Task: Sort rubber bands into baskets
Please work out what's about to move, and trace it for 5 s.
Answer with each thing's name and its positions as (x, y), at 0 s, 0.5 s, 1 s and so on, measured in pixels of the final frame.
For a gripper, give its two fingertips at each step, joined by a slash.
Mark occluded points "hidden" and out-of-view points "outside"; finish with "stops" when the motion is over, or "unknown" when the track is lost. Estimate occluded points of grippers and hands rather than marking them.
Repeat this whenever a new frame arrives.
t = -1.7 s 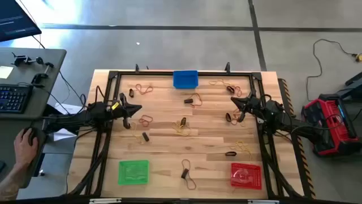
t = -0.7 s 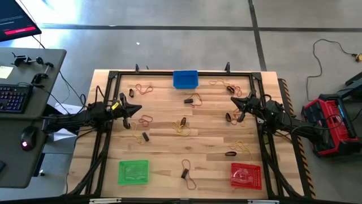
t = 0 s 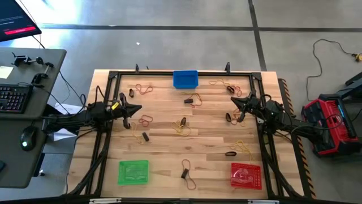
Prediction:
robot's left gripper: (142, 107)/(142, 107) (141, 104)/(141, 104) (140, 101)/(140, 101) (144, 99)/(144, 99) (148, 125)/(148, 125) (144, 134)/(145, 136) (142, 135)/(143, 138) (144, 135)/(145, 138) (146, 136)/(147, 138) (145, 134)/(146, 136) (145, 132)/(146, 136)

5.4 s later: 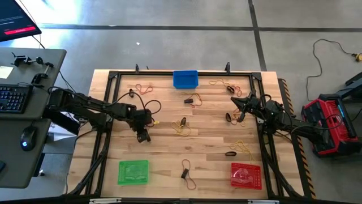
black rectangular clip: (148, 137) (158, 126) (168, 116) (182, 92) (181, 82) (179, 81) stops
robot's left gripper: (145, 133)/(146, 136) (149, 133)/(150, 133) (165, 111)/(165, 111) (179, 87)/(179, 87) (180, 78)/(180, 78) (178, 79)/(178, 79) (179, 76)/(180, 78) (180, 69)/(181, 70) (191, 66)/(191, 66) (201, 72)/(201, 72) (204, 77)/(204, 77)

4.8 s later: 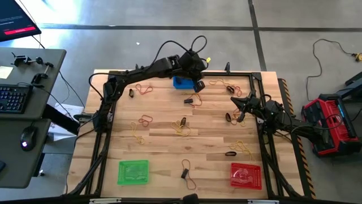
robot's left gripper: (203, 76)/(203, 76) (207, 85)/(207, 85) (206, 96)/(206, 96) (190, 107)/(190, 107) (175, 118)/(175, 118) (171, 118)/(171, 118) stops
robot's right gripper: (231, 98)/(231, 98) (231, 98)/(231, 98) (231, 98)/(231, 98) (232, 97)/(232, 97) (233, 93)/(233, 93) (225, 89)/(225, 89) (222, 85)/(226, 82) (223, 86)/(227, 83) (222, 85)/(225, 82) (224, 85)/(225, 84) (225, 81)/(225, 81)

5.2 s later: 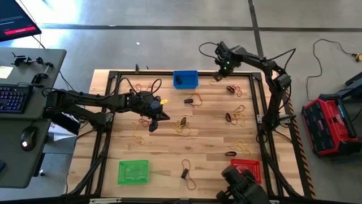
yellow rubber band: (218, 80) (221, 74) hidden hidden hidden hidden hidden (248, 171) (246, 170) (243, 170) (241, 171)
robot's left gripper: (170, 119)/(170, 119) (169, 115)/(169, 115) (169, 111)/(169, 111) stops
robot's right gripper: (223, 77)/(223, 77) (215, 67)/(215, 67) (224, 82)/(224, 82) (234, 110)/(234, 110) (243, 144)/(243, 144) (255, 160)/(255, 160) (255, 167)/(255, 167) (254, 176)/(254, 176) (255, 167)/(255, 167) (251, 168)/(251, 168) (246, 174)/(246, 174)

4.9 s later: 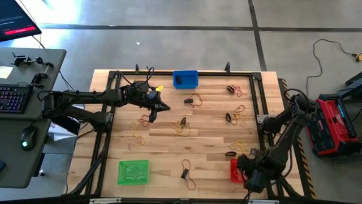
robot's right gripper: (247, 172)/(247, 172) (240, 176)/(240, 176) (241, 168)/(241, 168) (242, 170)/(243, 169) (245, 174)/(249, 172) (233, 172)/(233, 172) (207, 138)/(207, 138) (199, 111)/(199, 111) (198, 109)/(199, 107) (197, 108)/(198, 104) (196, 109)/(197, 109)

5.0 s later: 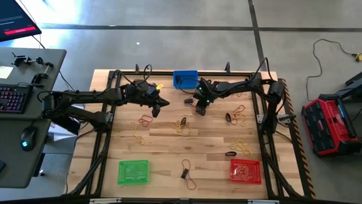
red rubber band: (195, 100) (194, 101) (191, 103) (187, 107) (184, 109) (183, 109) (175, 109) (171, 112) (167, 112) (161, 117) (148, 123)
black rectangular clip: (188, 101) (188, 100) (187, 100) (184, 104) (181, 107) (180, 107) (176, 103) (175, 103) (172, 103) (168, 103) (169, 104)
robot's left gripper: (169, 104)/(169, 104) (169, 104)/(169, 104) (171, 103)/(172, 106) (176, 103)/(178, 107) (182, 106)/(182, 109) (180, 107)/(180, 108) (173, 102)/(173, 103) (173, 103)/(173, 103) (169, 104)/(169, 104) (158, 114)/(158, 114) (145, 131)/(145, 131)
robot's right gripper: (196, 109)/(197, 109) (191, 103)/(191, 103) (184, 102)/(184, 102) (181, 106)/(181, 106) (179, 109)/(179, 109) (179, 108)/(179, 108) (170, 102)/(170, 102) (172, 103)/(172, 103) (170, 102)/(170, 102) (165, 105)/(165, 105) (166, 106)/(166, 106)

